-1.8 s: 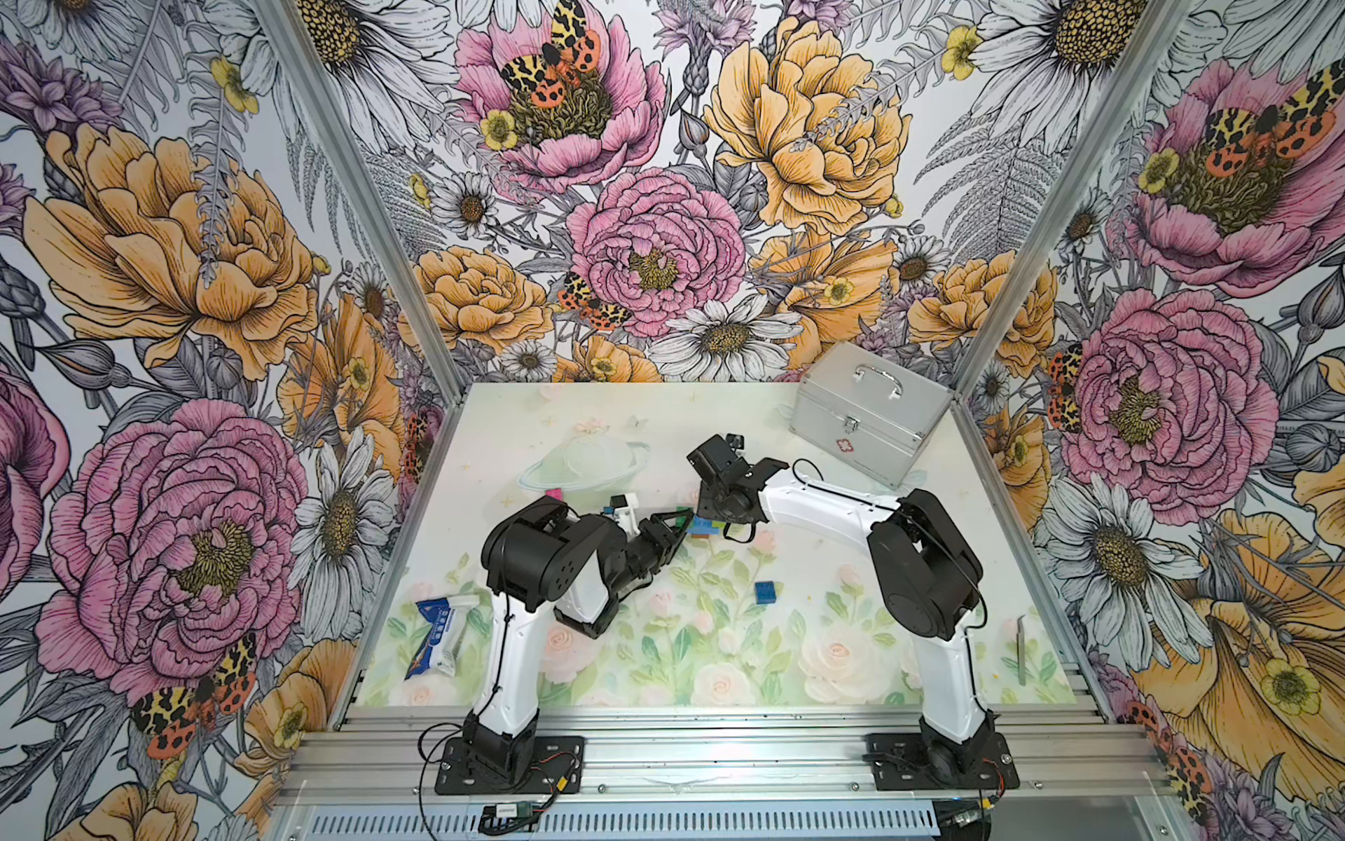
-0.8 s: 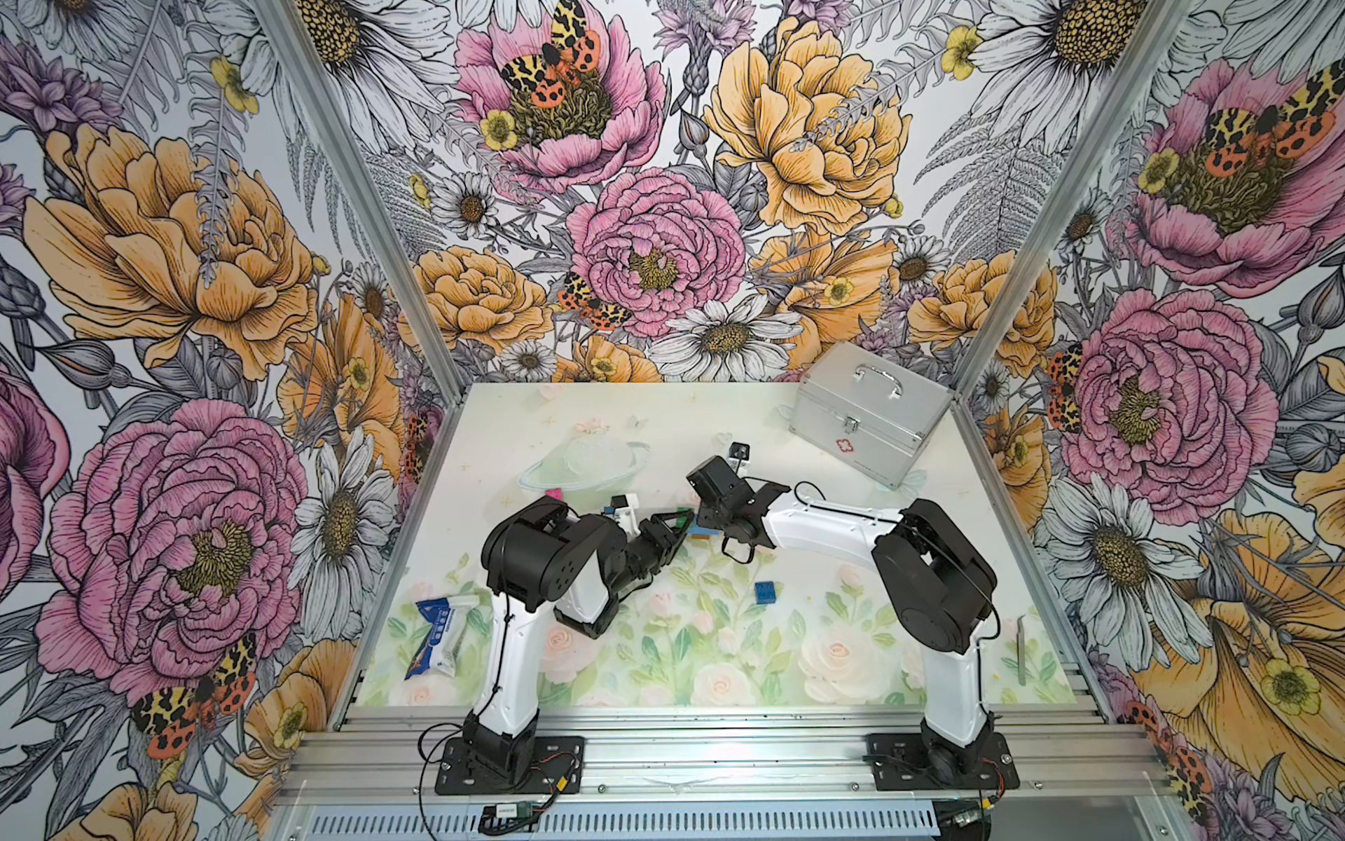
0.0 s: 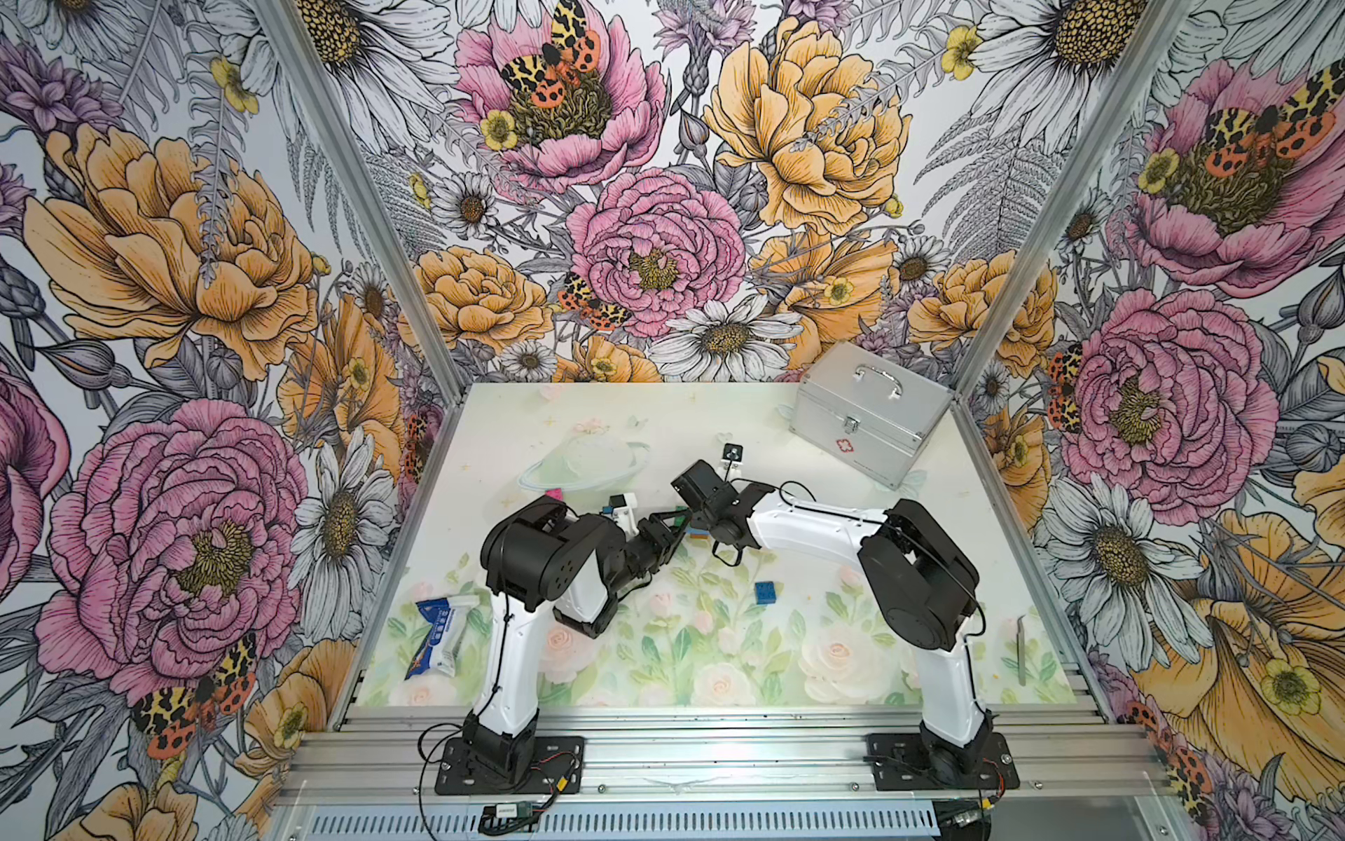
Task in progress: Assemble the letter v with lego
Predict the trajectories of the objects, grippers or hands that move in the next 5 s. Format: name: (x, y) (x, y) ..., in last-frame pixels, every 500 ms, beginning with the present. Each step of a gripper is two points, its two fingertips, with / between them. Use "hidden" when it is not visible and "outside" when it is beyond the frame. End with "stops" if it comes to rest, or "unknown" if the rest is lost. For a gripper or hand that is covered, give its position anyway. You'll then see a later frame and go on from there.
robot's left gripper: (687, 527)/(692, 514) (687, 527)/(692, 515) (684, 532)/(690, 516) (674, 535)/(682, 508) (661, 545)/(674, 515) (631, 553)/(660, 522) (637, 523)/(670, 497) (643, 521)/(676, 495) (655, 488)/(683, 466) (669, 476)/(694, 456) (670, 472)/(695, 453)
robot's right gripper: (710, 506)/(727, 509) (701, 508)/(732, 513) (698, 509)/(738, 514) (701, 507)/(745, 513) (711, 510)/(755, 517) (712, 510)/(755, 520) (721, 536)/(758, 552) (700, 507)/(733, 523) (706, 519)/(742, 539) (686, 512)/(714, 537) (688, 505)/(709, 529)

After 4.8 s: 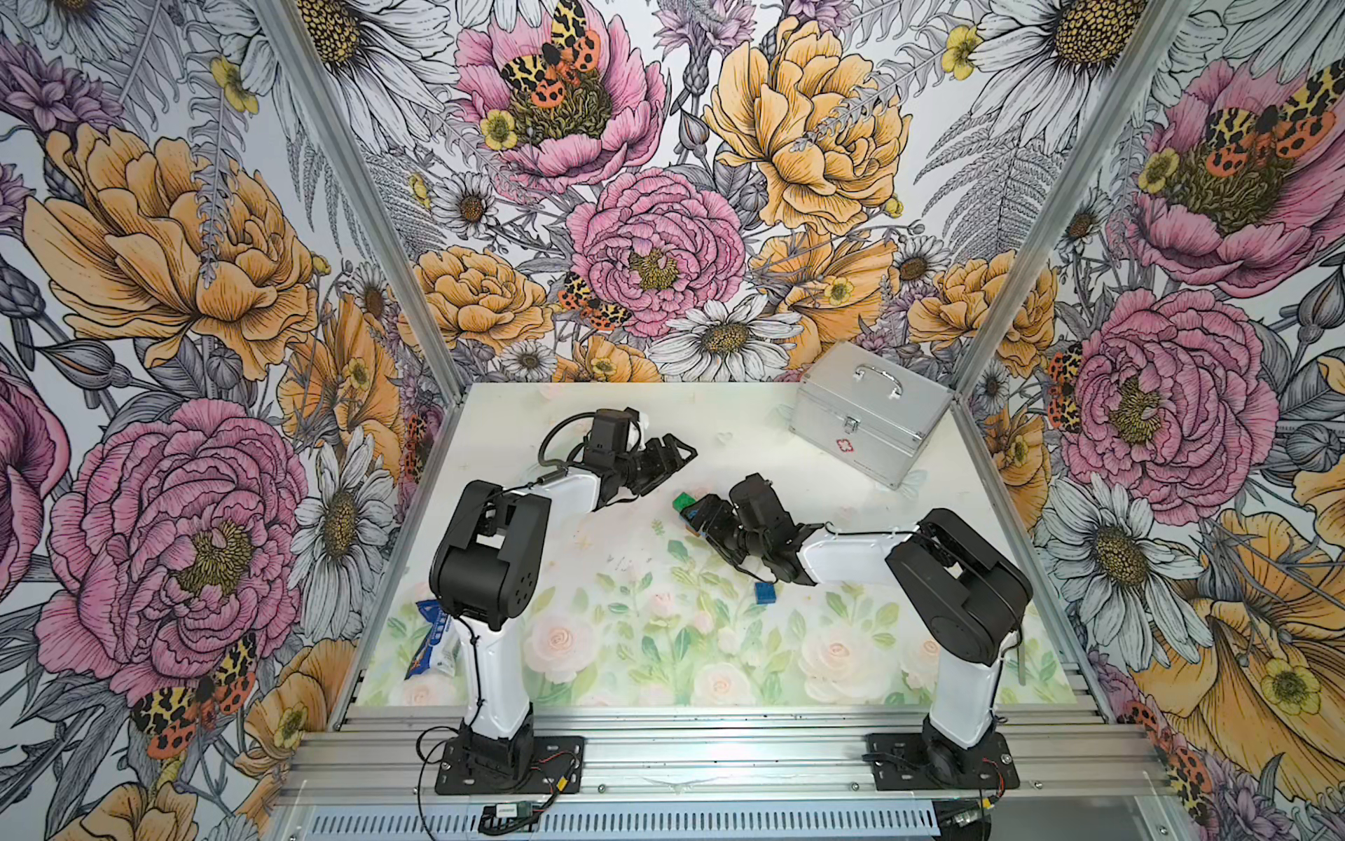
green lego brick: (683, 502) (675, 502) (672, 502) (670, 502) (670, 505) (670, 505) (668, 510) (665, 524) (670, 547) stops
long light blue lego brick: (696, 517) (689, 513) (689, 513) (685, 511) (685, 509) (684, 509) (683, 515) (684, 532) (691, 551) stops
orange lego brick: (693, 528) (687, 524) (687, 524) (685, 521) (685, 519) (684, 519) (682, 526) (683, 544) (696, 563) stops
robot's left gripper: (670, 472)/(695, 453) (666, 476)/(690, 457) (660, 486)/(684, 467) (658, 502)/(680, 484) (658, 505)/(679, 489) (660, 504)/(679, 488) (657, 508)/(676, 491) (623, 480)/(655, 459) (623, 485)/(655, 464) (618, 498)/(650, 475) (553, 509)/(583, 476)
robot's right gripper: (684, 511)/(708, 536) (687, 494)/(708, 517) (692, 493)/(709, 515) (692, 496)/(705, 518) (690, 497)/(701, 515) (689, 497)/(697, 512) (685, 498)/(694, 512) (685, 521)/(697, 539) (693, 535)/(710, 559) (691, 527)/(714, 554) (670, 522)/(702, 550)

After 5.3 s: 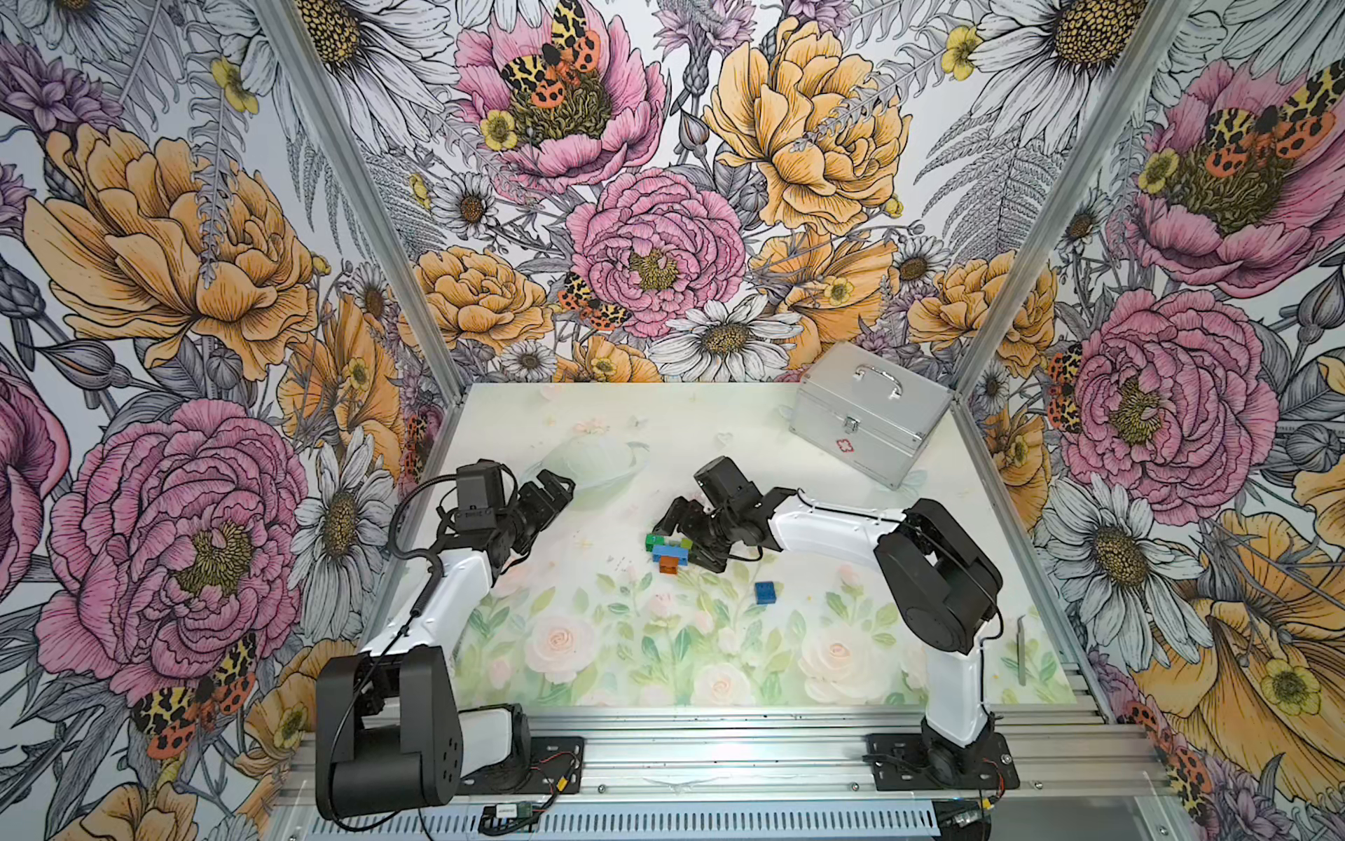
pink lego brick: hidden hidden (553, 498) (559, 498) (592, 487) (663, 459) (694, 450) (698, 454) (704, 458) (708, 460) hidden
robot's left gripper: (542, 520)/(572, 484) (565, 520)/(601, 488) (541, 499)/(571, 482) (545, 505)/(565, 497) (591, 493)/(605, 487) (681, 448)/(690, 446) (705, 456)/(711, 456) (707, 457)/(714, 457) (708, 459)/(715, 459) (680, 453)/(703, 446) (589, 468)/(626, 446)
robot's right gripper: (656, 530)/(690, 557) (724, 554)/(761, 563) (756, 566)/(799, 571) (757, 547)/(802, 551) (734, 501)/(775, 495) (714, 503)/(738, 466) (711, 479)/(727, 446) (706, 464)/(717, 439) (700, 464)/(707, 445) (698, 470)/(709, 455) (715, 512)/(732, 512)

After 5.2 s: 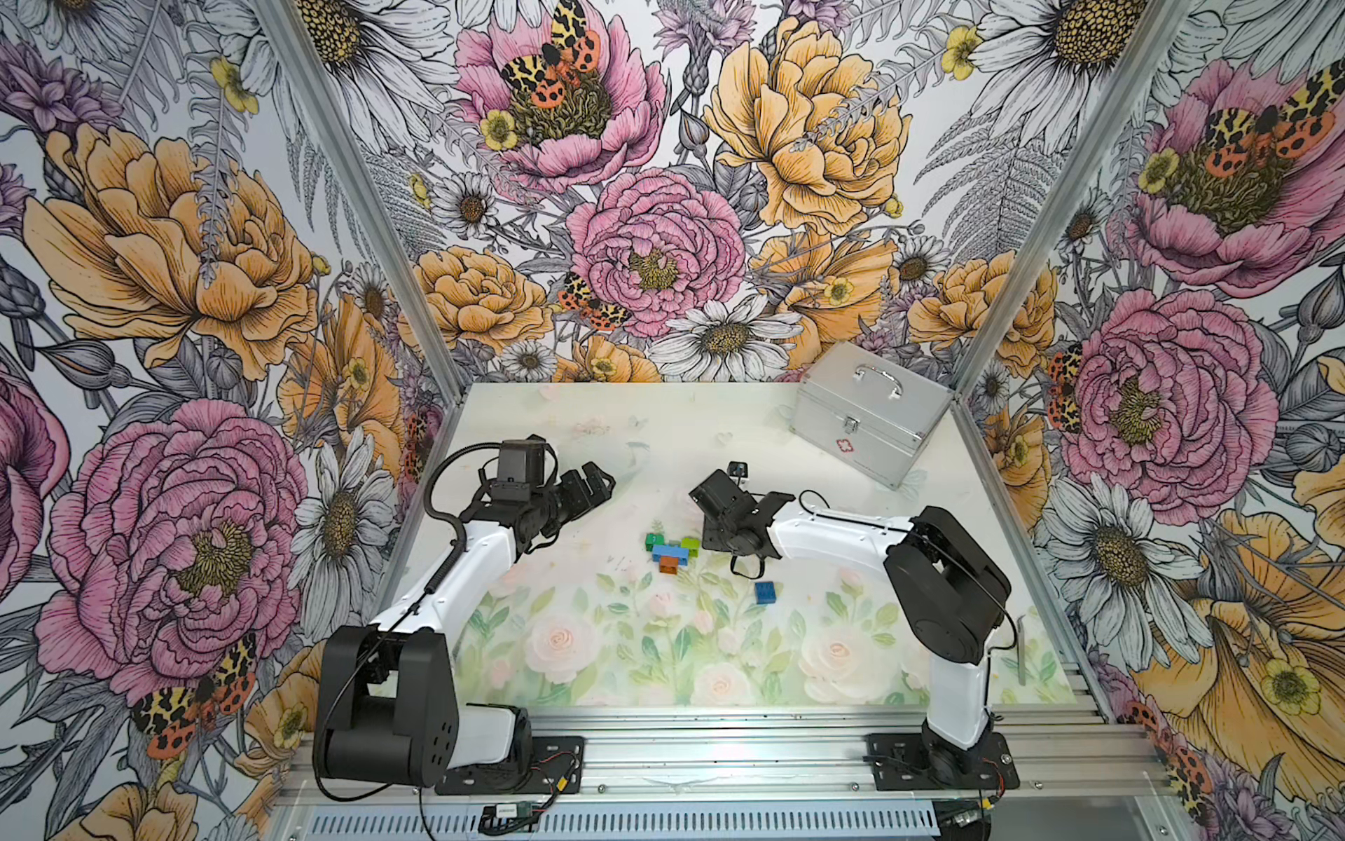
robot's left gripper: (573, 507)/(613, 481) (570, 524)/(610, 497) (582, 549)/(623, 525) (598, 569)/(631, 553) (611, 564)/(640, 551) (617, 563)/(645, 550) (627, 567)/(647, 558) (644, 578)/(647, 577) (647, 570)/(649, 569) stops
robot's right gripper: (716, 530)/(733, 531) (705, 524)/(721, 527) (702, 528)/(730, 533) (695, 522)/(724, 526) (693, 523)/(717, 527) (689, 527)/(713, 529) (707, 522)/(741, 496) (711, 549)/(728, 502) (700, 549)/(712, 502) (699, 553)/(707, 515) (697, 553)/(702, 520)

